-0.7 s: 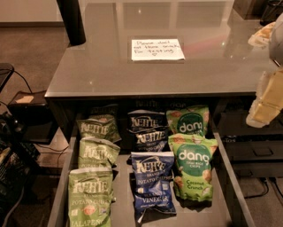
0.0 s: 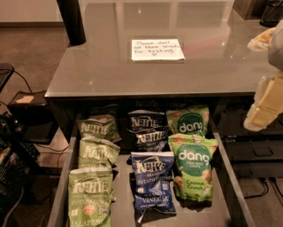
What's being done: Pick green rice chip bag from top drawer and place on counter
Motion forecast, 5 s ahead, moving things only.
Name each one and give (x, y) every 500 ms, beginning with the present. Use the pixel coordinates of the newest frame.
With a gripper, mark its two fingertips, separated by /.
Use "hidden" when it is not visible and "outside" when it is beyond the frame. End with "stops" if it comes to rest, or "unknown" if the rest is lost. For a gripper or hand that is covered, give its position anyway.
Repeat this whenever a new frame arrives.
robot gripper with yellow fingers: (248, 46)/(248, 128) (233, 68)/(231, 144) (215, 91)/(214, 161) (200, 107)/(201, 172) (191, 117)/(195, 178) (186, 123)/(194, 180) (184, 125)/(197, 180) (185, 128)/(199, 182) (186, 135)/(199, 182) (186, 141)/(197, 178) (188, 143)/(194, 167)

